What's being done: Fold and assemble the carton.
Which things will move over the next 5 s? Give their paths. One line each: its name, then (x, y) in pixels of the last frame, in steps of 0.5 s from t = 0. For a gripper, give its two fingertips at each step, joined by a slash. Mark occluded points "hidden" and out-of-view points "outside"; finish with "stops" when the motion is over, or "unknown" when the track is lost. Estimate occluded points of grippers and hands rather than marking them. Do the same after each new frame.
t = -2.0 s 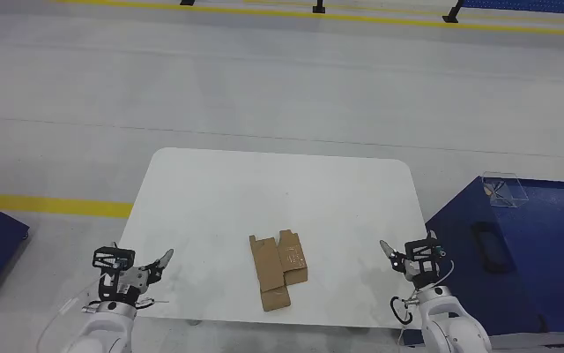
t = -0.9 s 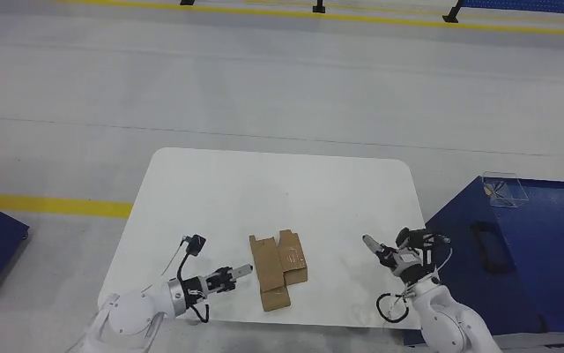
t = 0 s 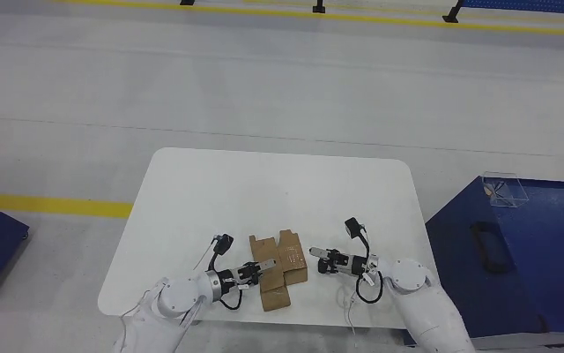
brown cardboard carton: (278, 267) (281, 264) (281, 260) (288, 273) (291, 268) (299, 251) (302, 235) (333, 263) (335, 215) (351, 253) (318, 234)
robot's left gripper: (257, 273)/(275, 261) (266, 272)/(277, 264) (273, 259)/(274, 259) (283, 279)/(283, 279) (275, 272)/(273, 268) (229, 265)/(219, 246) stops
robot's right gripper: (311, 250)/(319, 264) (303, 252)/(312, 268) (318, 237)/(321, 255) (329, 246)/(314, 266) (308, 261)/(308, 261) (325, 248)/(325, 248) (321, 243)/(321, 242) (343, 264)/(342, 264) (344, 217)/(344, 218) (355, 232)/(354, 233) (351, 252)/(350, 251)

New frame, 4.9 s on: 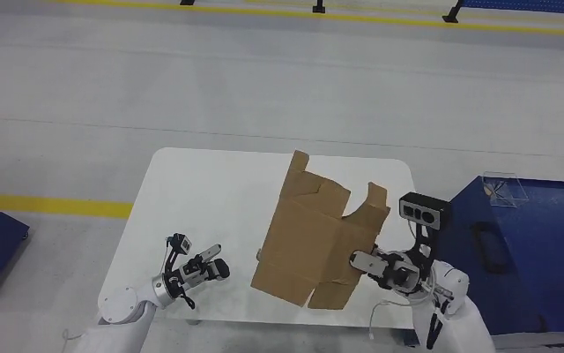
brown cardboard carton: (316, 237) (330, 223) (342, 174) (299, 212) (286, 239) (370, 240) (315, 237) (333, 223) (341, 213) (333, 235) (297, 276)
robot's right gripper: (349, 257)/(348, 256) (356, 250)/(355, 249) (364, 190)/(365, 189) (308, 230)/(308, 230) (320, 249)/(320, 249) (392, 279)/(392, 277) (338, 263)/(338, 263) (366, 254)/(365, 254) (334, 235)/(334, 236) (372, 236)/(370, 236) (315, 278)/(315, 278)

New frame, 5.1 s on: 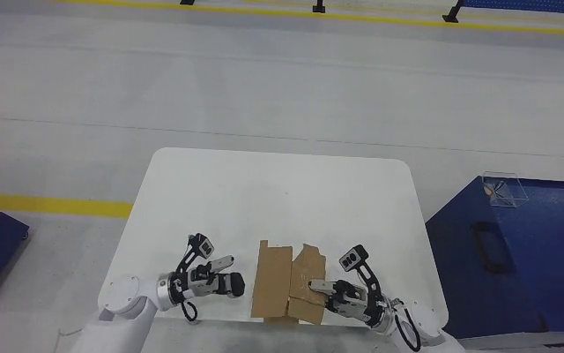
brown cardboard carton: (288, 284) (278, 292) (270, 288) (274, 252) (288, 262) (280, 261) (280, 296) (271, 323) (274, 341) (280, 337) (286, 333)
robot's left gripper: (246, 283)/(231, 258) (259, 300)/(249, 281) (253, 279)/(253, 279) (257, 251)/(256, 250) (272, 257)/(272, 257) (266, 250)/(234, 233) (221, 226)/(166, 209) (263, 270)/(222, 232) (272, 310)/(254, 262) (257, 283)/(236, 253) (235, 302)/(244, 306)
robot's right gripper: (307, 284)/(307, 285) (291, 294)/(290, 294) (301, 279)/(286, 296) (326, 294)/(311, 262) (292, 293)/(290, 268) (285, 275)/(285, 275) (285, 302)/(285, 302) (284, 339)/(284, 338) (284, 345)/(284, 345) (286, 336)/(286, 336) (301, 341)/(301, 341)

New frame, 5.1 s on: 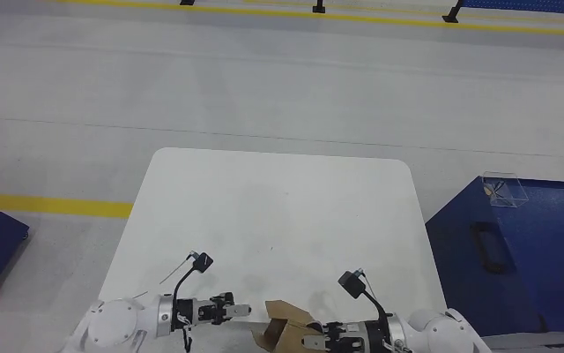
brown cardboard carton: (287, 333) (284, 336) (281, 339) (281, 339) (279, 308) (286, 283) (283, 274) (281, 266) (280, 266) (282, 271) (285, 276)
robot's left gripper: (236, 304)/(250, 310) (244, 318)/(267, 329) (246, 325)/(276, 340) (271, 342)/(276, 344) (280, 296)/(280, 296) (292, 289)/(292, 288) (296, 290)/(296, 289) (295, 284)/(295, 283) (293, 282)/(293, 281) (294, 289)/(294, 288) (305, 315)/(305, 315)
robot's right gripper: (301, 342)/(301, 342) (299, 347)/(299, 347) outside outside (324, 306)/(327, 282) (335, 265)/(353, 251) (322, 273)/(348, 263) (307, 279)/(331, 268) (310, 285)/(334, 267) (319, 272)/(345, 261) (309, 271)/(339, 261)

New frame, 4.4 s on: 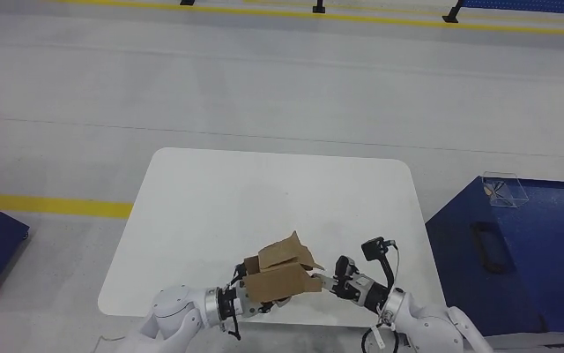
brown cardboard carton: (281, 270) (285, 275) (288, 279) (292, 284) (290, 285) (286, 280) (287, 281) (287, 280) (284, 277) (282, 274) (279, 272)
robot's left gripper: (294, 287)/(294, 286) (303, 308)/(303, 308) (299, 301)/(299, 300) (303, 303)/(303, 302) (303, 302)/(303, 302) (301, 297)/(301, 296) (299, 293)/(299, 293) (300, 295)/(300, 295) (298, 291)/(298, 291) (298, 291)/(298, 290) (287, 271)/(287, 271)
robot's right gripper: (313, 277)/(338, 263) (311, 271)/(341, 262) (333, 253)/(357, 246) (323, 268)/(348, 257) (306, 274)/(332, 263) (309, 266)/(335, 257) (321, 263)/(344, 255) (302, 270)/(328, 261) (306, 268)/(331, 259) (303, 268)/(329, 258) (317, 262)/(341, 255)

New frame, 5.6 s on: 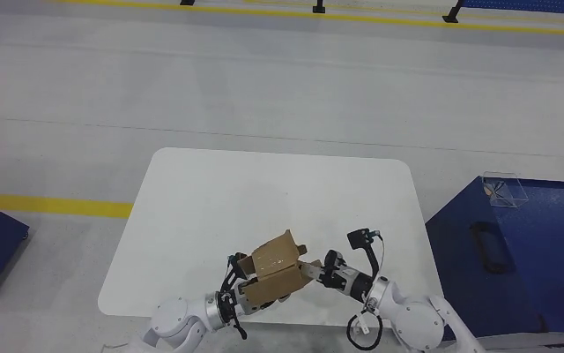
robot's right gripper: (301, 267)/(327, 258) (305, 258)/(334, 249) (301, 242)/(345, 229) (289, 254)/(334, 236) (285, 255)/(331, 237) (308, 259)/(346, 253) (304, 268)/(332, 261) (302, 266)/(331, 257) (296, 271)/(327, 260) (302, 267)/(331, 261) (325, 241)/(350, 241)

